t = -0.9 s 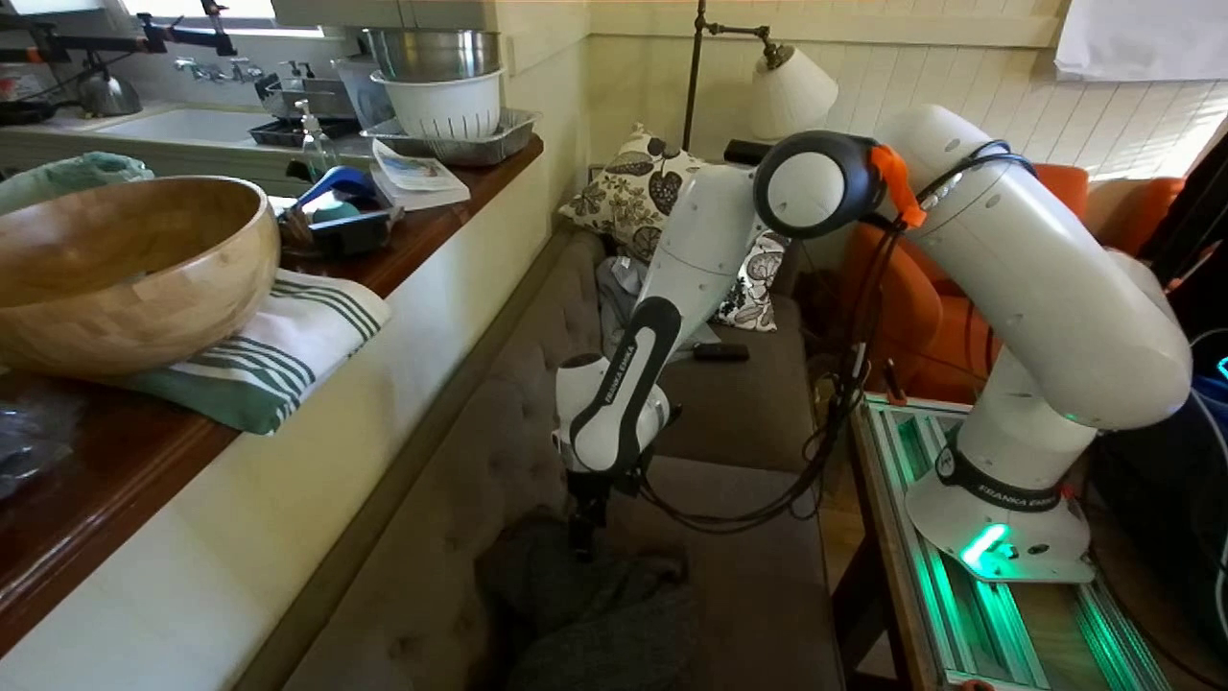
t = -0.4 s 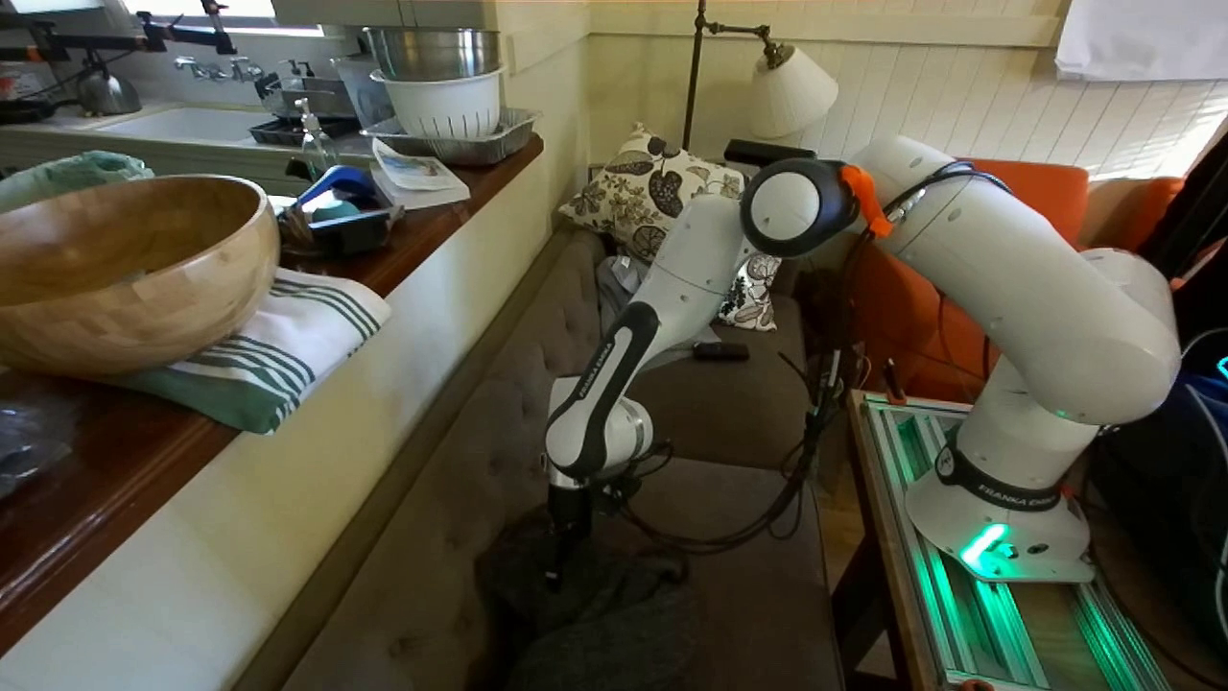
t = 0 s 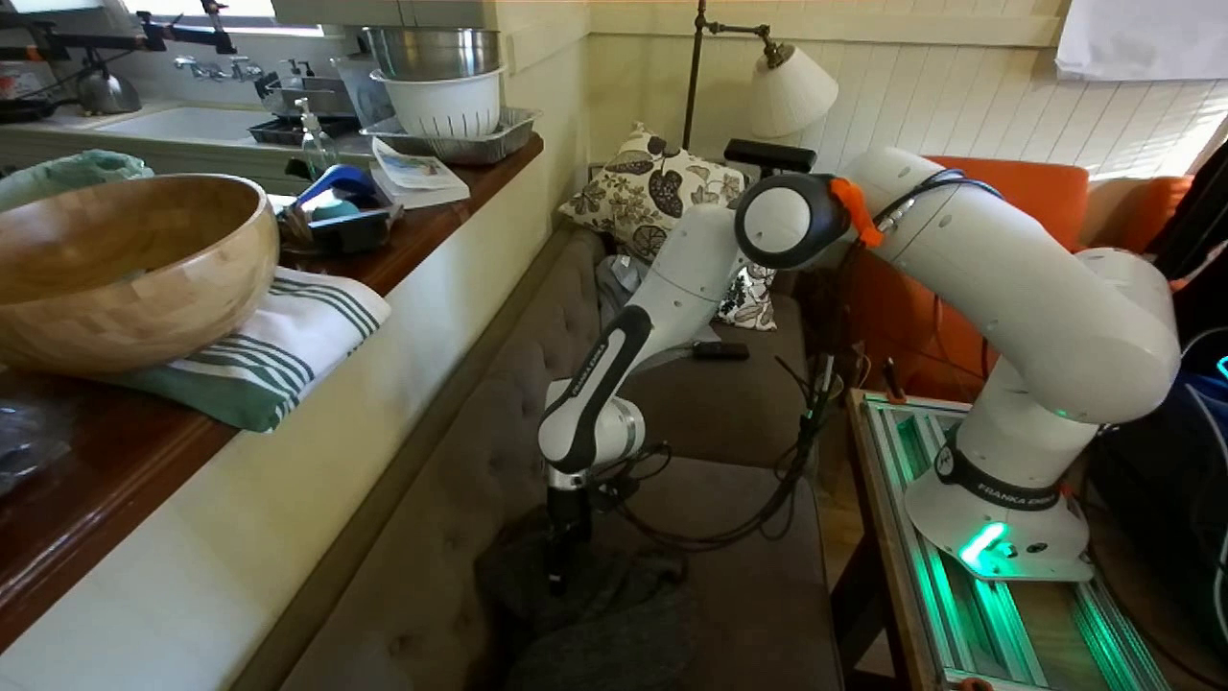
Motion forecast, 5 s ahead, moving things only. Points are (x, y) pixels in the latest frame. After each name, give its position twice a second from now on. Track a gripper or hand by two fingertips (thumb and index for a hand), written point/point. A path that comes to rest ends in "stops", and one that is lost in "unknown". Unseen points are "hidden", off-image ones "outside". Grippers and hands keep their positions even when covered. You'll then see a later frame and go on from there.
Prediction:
dark grey garment: (587, 608) (583, 610) (585, 607) (592, 579) (608, 541) (615, 560) (618, 584) (618, 604) stops
white VR controller: hidden (1099, 238) (1063, 157) (1044, 54) hidden hidden hidden hidden hidden hidden (1130, 163)
human hand: outside (1117, 231)/(1109, 243) (1071, 155)/(1053, 173) (1049, 50)/(1024, 69) (1036, 0)/(1021, 8) outside outside outside outside outside (1126, 157)/(1117, 177)
gripper: (580, 574)/(563, 592) (550, 579)/(544, 583) (553, 542)/(552, 542) (588, 452)/(587, 452) (623, 359)/(623, 359) (622, 398)/(621, 398) (637, 510)/(637, 511) (668, 574)/(668, 575) (645, 634)/(644, 637) (615, 672)/outside (590, 583)/(572, 622)

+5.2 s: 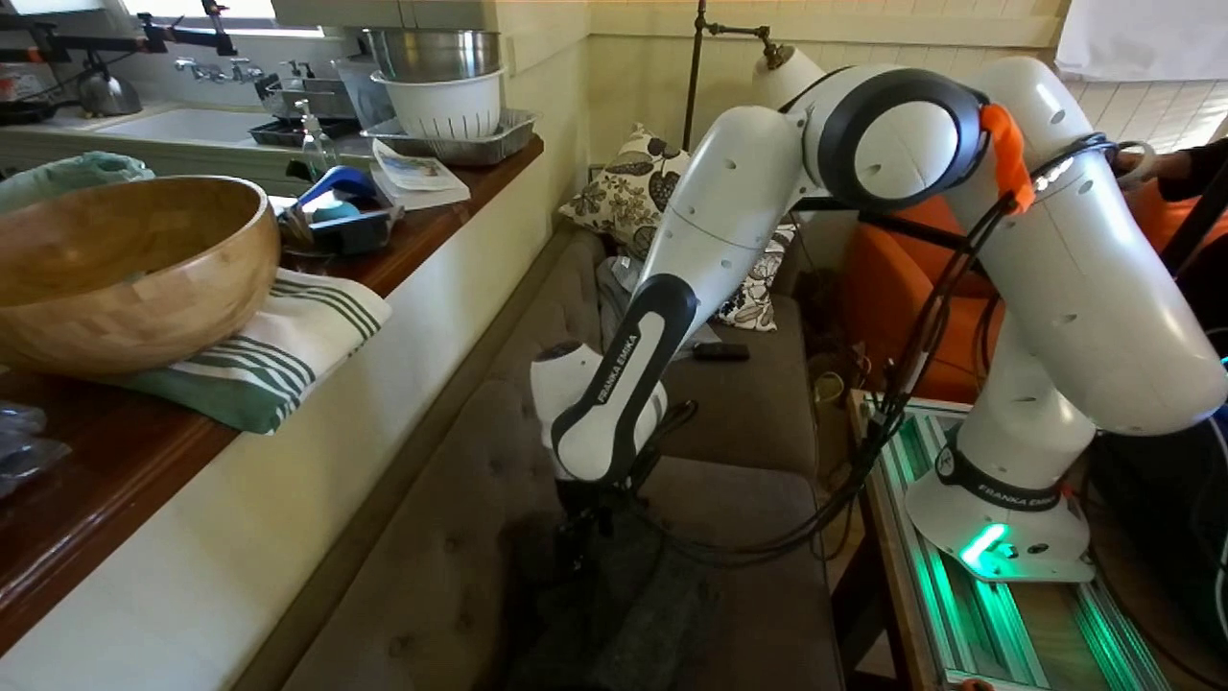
white VR controller: (1130, 163) hidden hidden hidden hidden (1096, 202) (1163, 188) (1188, 169) hidden (1218, 296) (1215, 278)
human hand: (1126, 157)/(1117, 177) outside outside outside outside (1090, 188)/(1080, 209) (1157, 186)/(1145, 202) (1169, 157)/(1153, 182) outside (1197, 278)/(1190, 298) (1184, 282)/(1193, 303)
gripper: (607, 535)/(582, 574) (663, 480)/(632, 507) (655, 491)/(622, 513) (645, 550)/(610, 570) (621, 563)/(597, 576) (580, 540)/(575, 542) (550, 507)/(547, 507) (606, 583)/(604, 583) (665, 603)/(664, 605) (646, 631)/(645, 635) (639, 616)/(639, 621)

